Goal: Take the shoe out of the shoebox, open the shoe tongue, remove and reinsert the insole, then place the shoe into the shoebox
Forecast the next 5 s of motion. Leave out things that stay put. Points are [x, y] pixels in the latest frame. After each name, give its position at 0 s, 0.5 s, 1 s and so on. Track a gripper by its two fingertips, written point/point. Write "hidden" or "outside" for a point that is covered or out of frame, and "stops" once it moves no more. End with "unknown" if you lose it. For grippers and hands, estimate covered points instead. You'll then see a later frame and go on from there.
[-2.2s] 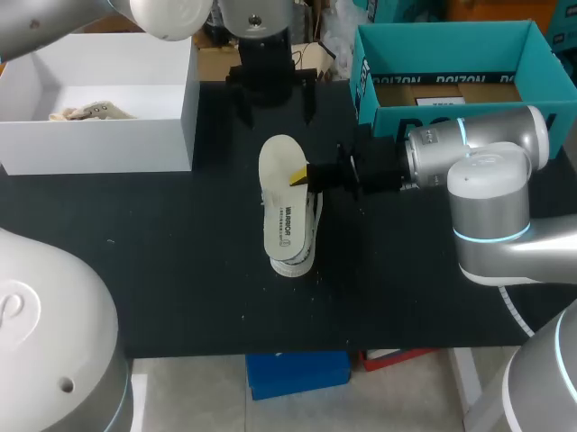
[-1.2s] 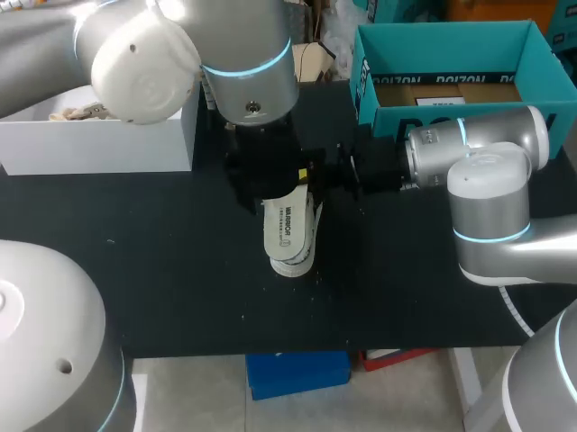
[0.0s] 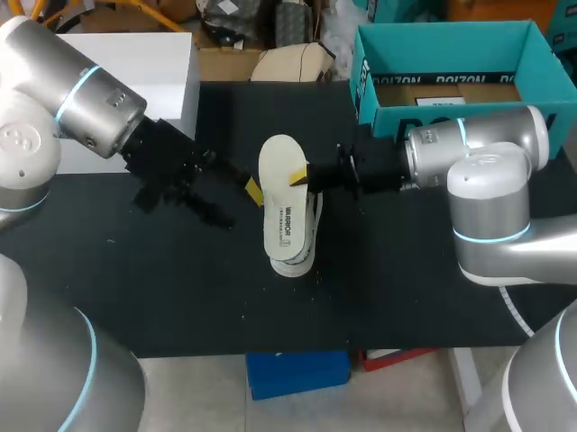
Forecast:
white Warrior insole: [284, 196] [284, 196] [284, 196] [284, 196] [284, 196] [284, 196] [280, 201] [274, 210] [268, 218] [256, 245] [247, 267]
robot's left gripper: [261, 204]/[237, 225] [233, 208]/[232, 236] [236, 209]/[237, 237] [237, 210]/[242, 236] [254, 195]/[258, 219] [275, 194]/[276, 206] [287, 192]/[288, 201] [288, 198]/[288, 200] [275, 213]/[275, 215] [261, 245]/[260, 247] [251, 265]/[249, 268]
robot's right gripper: [288, 183]/[289, 184] [288, 183]/[289, 184] [288, 183]/[289, 184] [288, 183]/[289, 184] [288, 183]/[289, 184] [288, 183]/[289, 184] [288, 183]/[289, 184] [288, 177]/[291, 184] [320, 171]/[339, 196] [355, 180]/[385, 197] [376, 196]/[409, 203]

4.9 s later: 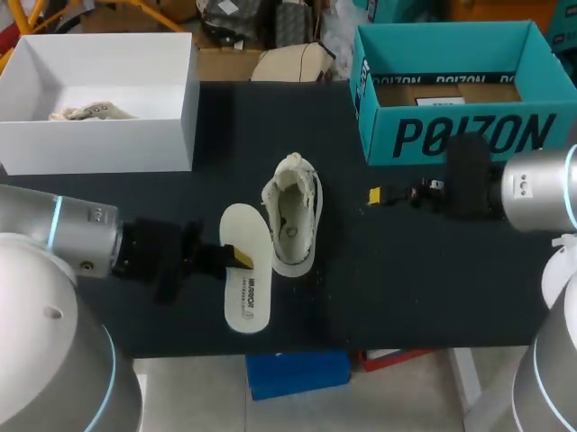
white Warrior insole: [247, 266] [247, 269] [249, 277] [252, 283] [255, 281] [259, 269] [274, 256] [282, 248] [287, 239] [291, 228] [293, 229]
robot's left gripper: [251, 265]/[250, 267] [251, 268]/[250, 270] [256, 276]/[255, 278] [256, 281]/[255, 283] [259, 284]/[258, 286] [265, 266]/[263, 267] [280, 255]/[279, 257] [288, 249]/[286, 251] [290, 240]/[288, 241] [294, 227]/[292, 229] [301, 224]/[290, 236]
robot's right gripper: [372, 197]/[405, 203] [397, 202]/[432, 199] [414, 231]/[456, 215] stops

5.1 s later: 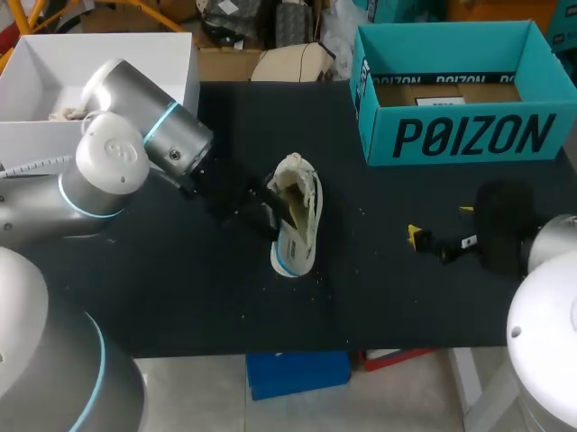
white Warrior insole: [293, 230] [293, 230] [292, 222] [294, 215] [295, 209] [297, 207] [296, 213] [296, 213] [296, 216] stops
robot's left gripper: [298, 226]/[287, 238] [295, 246]/[284, 256] [290, 245]/[287, 247] [293, 234]/[291, 236] [293, 226]/[291, 228] [297, 223]/[295, 225] [302, 206]/[278, 227] [286, 234]/[285, 234] [287, 242]/[287, 242] [297, 250]/[297, 250] [294, 211]/[294, 211]

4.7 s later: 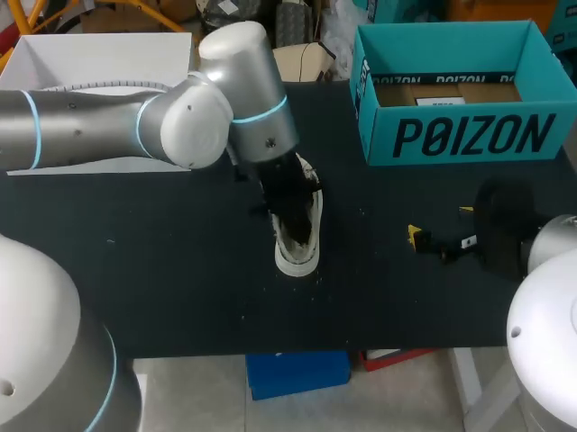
robot's left gripper: [307, 244]/[307, 244] [273, 184]/[273, 184] [261, 156]/[261, 156] [296, 179]/[296, 179] [288, 205]/[288, 205] [264, 185]/[264, 185] [253, 183]/[237, 196] [275, 192]/[238, 204] [279, 207]/[253, 213] [280, 218]/[260, 222] [275, 217]/[273, 217]

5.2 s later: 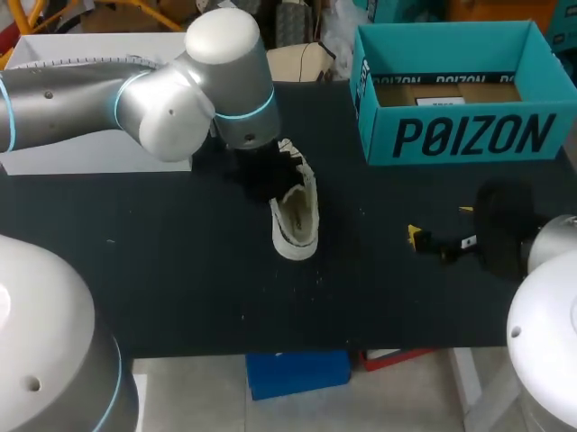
white Warrior insole: [291, 203] [282, 143] [200, 75] [99, 50] [79, 47] [89, 53] hidden hidden hidden hidden hidden
cream canvas sneaker with black stripe: [291, 200] [281, 139] [199, 72] [99, 48] [78, 45] [93, 57] [100, 68] [101, 69] [99, 63] [95, 60] [92, 55]
robot's left gripper: [276, 202]/[275, 202] [260, 133]/[258, 134] [172, 78]/[170, 79] [84, 65]/[84, 67] [72, 62]/[71, 63] [92, 71]/[91, 72] [102, 82]/[102, 83] [102, 83]/[102, 85] [104, 75]/[104, 76] [99, 73]/[99, 74] [90, 63]/[90, 64]

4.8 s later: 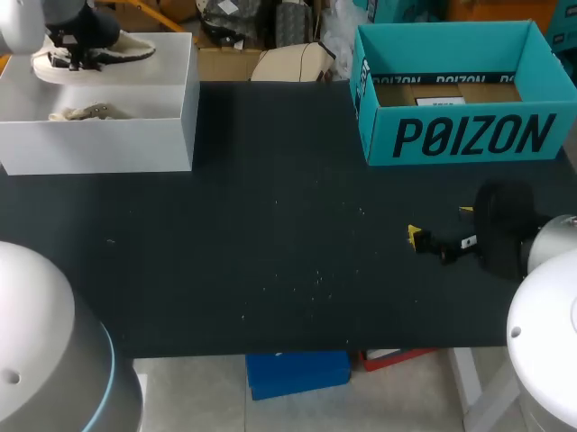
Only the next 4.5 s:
cream canvas sneaker with black stripe: [95, 58] [87, 51] [85, 45] [91, 42] [105, 45] [102, 57] [92, 57] [84, 50] [97, 64] [104, 81]
white shoebox: [97, 104] [94, 95] [92, 90] stops
cream canvas sneaker: [97, 129] [94, 119] [92, 113] stops
robot's left gripper: [98, 68]/[98, 69] [87, 60]/[86, 61] [83, 56]/[82, 57] [92, 51]/[92, 52] [104, 56]/[104, 57] [102, 68]/[102, 69] [93, 69]/[93, 70] [85, 62]/[85, 63] [91, 55]/[90, 57] [109, 40]/[102, 66]

